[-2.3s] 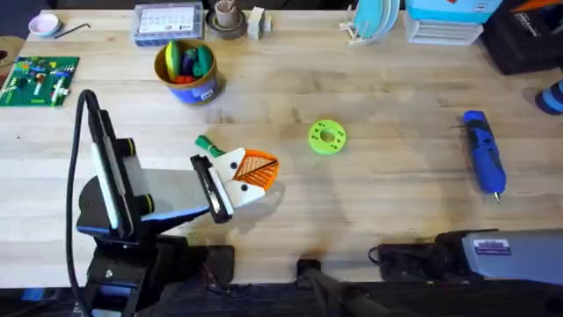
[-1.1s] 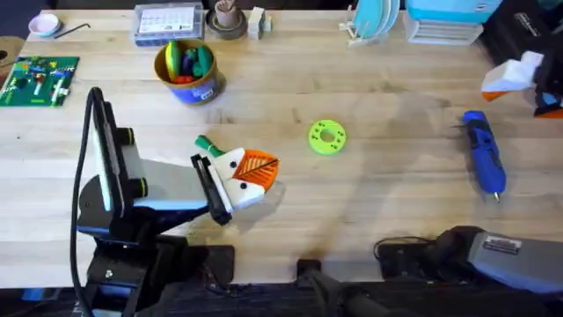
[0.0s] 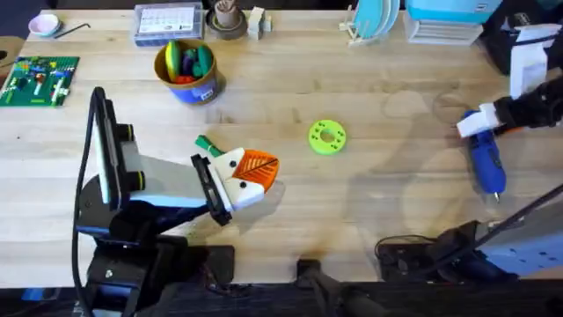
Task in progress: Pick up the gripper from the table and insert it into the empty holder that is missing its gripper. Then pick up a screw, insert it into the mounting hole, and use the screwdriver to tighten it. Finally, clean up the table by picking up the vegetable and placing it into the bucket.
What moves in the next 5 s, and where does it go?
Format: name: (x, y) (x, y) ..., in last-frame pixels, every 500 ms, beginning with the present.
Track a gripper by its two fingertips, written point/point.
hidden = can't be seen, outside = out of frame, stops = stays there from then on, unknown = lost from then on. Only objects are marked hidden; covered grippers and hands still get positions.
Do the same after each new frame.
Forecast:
blue electric screwdriver: (485, 153) (484, 153) (483, 152) (489, 136) (505, 93) (523, 49) (432, 37) (325, 26) (263, 39) (219, 55) (208, 68)
right gripper: (460, 137)/(501, 134) (463, 136)/(499, 135) (465, 135)/(497, 135) (474, 118)/(503, 120) (498, 70)/(525, 74) (532, 4)/(559, 14) (429, 14)/(449, 3) (313, 10)/(322, 0) (248, 31)/(256, 4) (203, 57)/(211, 10) (190, 75)/(200, 27)

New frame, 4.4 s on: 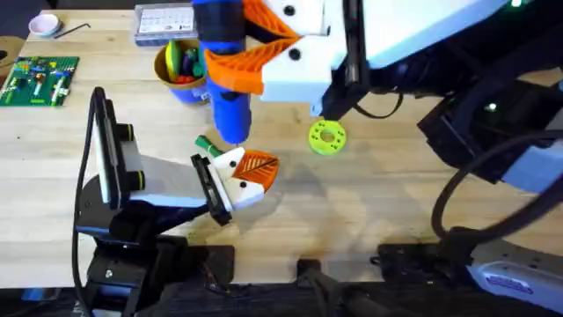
blue electric screwdriver: (222, 53) (210, 65) (201, 75) (204, 78) (205, 81) (211, 70) (252, 49) (350, 46) (372, 51) (361, 63) (349, 77)
right gripper: (205, 53)/(214, 7) (193, 71)/(202, 24) (184, 86)/(194, 37) (186, 83)/(197, 38) (186, 85)/(197, 41) (192, 71)/(202, 28) (234, 40)/(243, 6) (335, 36)/(351, 20) (356, 45)/(374, 33) (344, 61)/(358, 46) (329, 79)/(340, 60)

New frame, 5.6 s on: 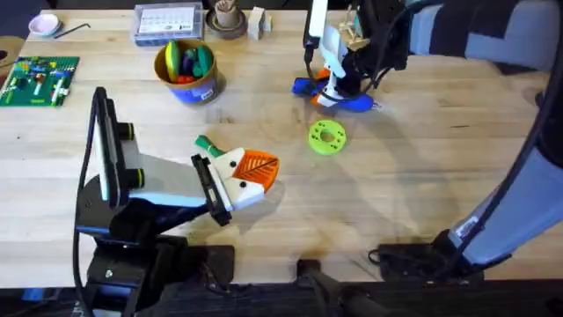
left gripper: (277, 158)/(279, 161) (277, 158)/(279, 161) (272, 149)/(284, 171) (265, 137)/(291, 184) (265, 137)/(291, 184) (264, 137)/(291, 183) (236, 128)/(273, 151) (222, 129)/(209, 162) (232, 131)/(203, 163) (239, 135)/(198, 164) (227, 143)/(202, 164)
right gripper: (311, 100)/(318, 77) (308, 105)/(315, 72) (324, 78)/(332, 40) (351, 42)/(360, 0) (369, 53)/(379, 0) (376, 58)/(387, 0) (376, 58)/(387, 0) (376, 58)/(387, 0) (376, 58)/(387, 0) (376, 58)/(387, 0) (375, 60)/(382, 24)

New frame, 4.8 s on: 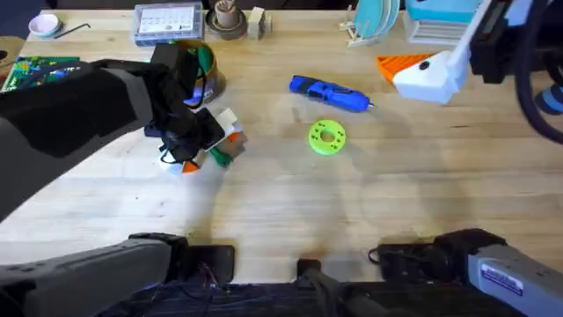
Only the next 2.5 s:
green toy vegetable: (215, 151) (213, 152) (206, 119) (190, 59) (185, 62) (183, 69)
left gripper: (234, 140)/(197, 169) (217, 147)/(209, 156) (214, 112)/(205, 121) (197, 53)/(187, 60) (196, 49)/(176, 67) (201, 45)/(165, 80)
right gripper: (376, 58)/(387, 0) (374, 63)/(375, 60) stops

